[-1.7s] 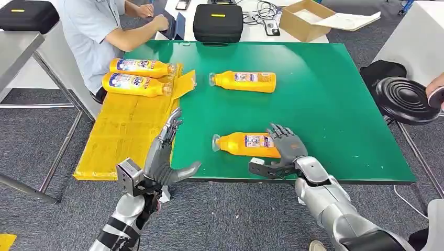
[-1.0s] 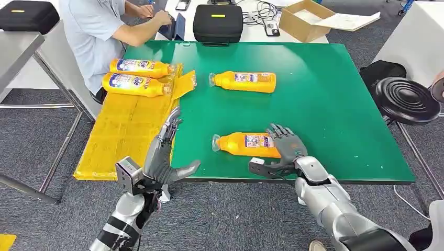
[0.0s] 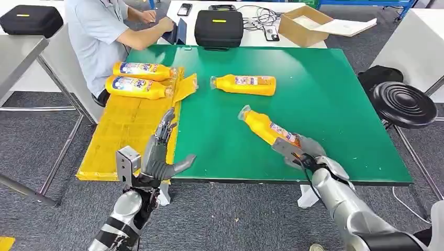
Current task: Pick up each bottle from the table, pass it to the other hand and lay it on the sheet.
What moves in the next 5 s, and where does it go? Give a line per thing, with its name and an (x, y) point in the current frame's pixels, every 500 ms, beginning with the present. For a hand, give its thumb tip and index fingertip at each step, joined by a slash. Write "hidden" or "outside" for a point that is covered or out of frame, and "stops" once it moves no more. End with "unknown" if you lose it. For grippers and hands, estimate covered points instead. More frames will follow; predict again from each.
orange juice bottle: (273, 132) (246, 131) (219, 133) (193, 146) (185, 156) (183, 158) (183, 155) (159, 135) (156, 122) (153, 110) (153, 125)
orange juice bottle: (245, 85) (245, 83) (244, 82) (244, 82) (245, 82) (249, 115) (252, 141) stops
left robot hand: (194, 157)/(173, 109) (199, 165)/(177, 123) (204, 174)/(182, 138) (209, 183)/(185, 146) (206, 181)/(189, 135) (204, 177)/(192, 139) (203, 171)/(191, 143) (179, 144)/(162, 123) (173, 130)/(155, 110) (166, 116)/(149, 96) (167, 131)/(156, 111)
right robot hand: (284, 158)/(294, 135) (253, 163)/(267, 137) (224, 170)/(239, 141) (207, 182)/(212, 148) (199, 192)/(205, 154) (196, 198)/(200, 151) (192, 197)/(201, 149) (188, 205)/(187, 153) (180, 205)/(177, 157) (173, 206)/(166, 160) (167, 206)/(157, 161)
left hand of seated person: (169, 19)/(174, 25) (171, 19)/(176, 25) (173, 21)/(177, 27) (178, 34)/(181, 39) (205, 67)/(211, 66) (213, 113)/(222, 111) (212, 122)/(222, 120) (199, 74)/(206, 73) (186, 55)/(194, 57) (174, 37)/(182, 42) (165, 32)/(172, 37)
right hand of seated person: (151, 12)/(156, 15) (154, 6)/(160, 9) (162, 3)/(168, 6) (179, 6)/(186, 13) (164, 14)/(170, 20) (159, 22)/(165, 26) (161, 25)/(167, 29) (160, 24)/(167, 27) (165, 19)/(172, 20) (170, 15)/(177, 13) (157, 15)/(164, 15)

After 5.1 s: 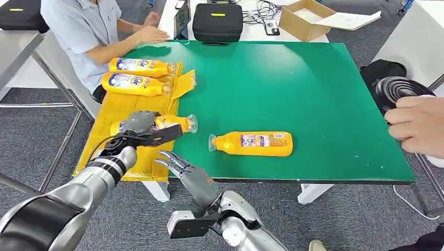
orange juice bottle: (153, 128) (163, 136) (163, 136) (164, 136) (151, 122) (132, 101) (132, 99) (132, 95) stops
left robot hand: (167, 133)/(157, 113) (178, 139)/(172, 116) (173, 131)/(162, 104) (167, 122)/(152, 91) (161, 115)/(138, 81) (160, 132)/(128, 91) (169, 162)/(136, 110) (187, 164)/(158, 107) (205, 162)/(179, 103) (211, 164)/(189, 105) (213, 163)/(191, 104)
right robot hand: (167, 206)/(156, 161) (167, 206)/(156, 161) (170, 207)/(157, 162) (173, 208)/(159, 163) (176, 210)/(167, 162) (218, 194)/(224, 148) (275, 166)/(295, 128) (271, 158)/(285, 123) (267, 157)/(276, 124) (269, 157)/(275, 129) (273, 157)/(278, 129)
left hand of seated person: (162, 32)/(169, 36) (141, 40)/(146, 43) (135, 73)/(137, 79) (129, 106)/(129, 114) (117, 115)/(113, 125) (116, 90)/(115, 103) (136, 79)/(143, 92) (129, 67)/(135, 76) (87, 29)/(92, 26) outside outside
bystander's hand: (412, 99)/(396, 104) (402, 114)/(384, 120) outside outside outside outside outside outside (432, 90)/(419, 103) (428, 87)/(418, 101) (436, 81)/(429, 93)

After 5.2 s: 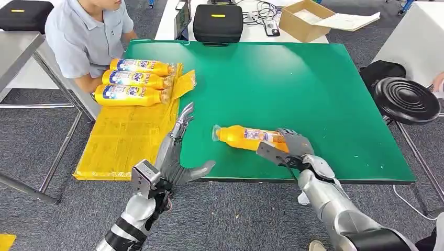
orange juice bottle: (254, 139) (258, 133) (259, 127) (237, 128) (206, 139) (181, 156) (175, 156) (175, 154) (176, 154) (175, 150) (174, 150)
left robot hand: (214, 163)/(192, 103) (206, 160)/(182, 106) (199, 156)/(174, 112) (212, 174)/(191, 128) (215, 182)/(194, 130) (206, 174)/(180, 119) (206, 169)/(176, 118) (201, 167)/(187, 136) (200, 168)/(190, 137) (201, 165)/(189, 134) (201, 164)/(189, 133)
right robot hand: (275, 157)/(279, 130) (273, 158)/(285, 132) (271, 155)/(286, 130) (248, 160)/(263, 129) (222, 172)/(231, 135) (204, 186)/(205, 145) (197, 187)/(202, 146) (198, 183)/(205, 146) (196, 191)/(200, 143) (197, 195)/(205, 144) (207, 193)/(205, 144)

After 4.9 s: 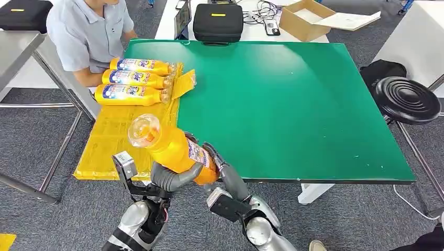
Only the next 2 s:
orange juice bottle: (174, 150) (174, 150) (142, 103) (142, 103) (144, 122)
left robot hand: (201, 164)/(189, 133) (201, 164)/(189, 133) (164, 115)/(126, 101) (162, 116)/(124, 103) (158, 132)/(144, 109)
right robot hand: (207, 193)/(205, 144) (207, 193)/(205, 144) (258, 151)/(293, 125) (255, 153)/(295, 128) (242, 154)/(279, 126)
bystander's hand: outside outside outside (427, 144)/(407, 152) (393, 141)/(371, 148)

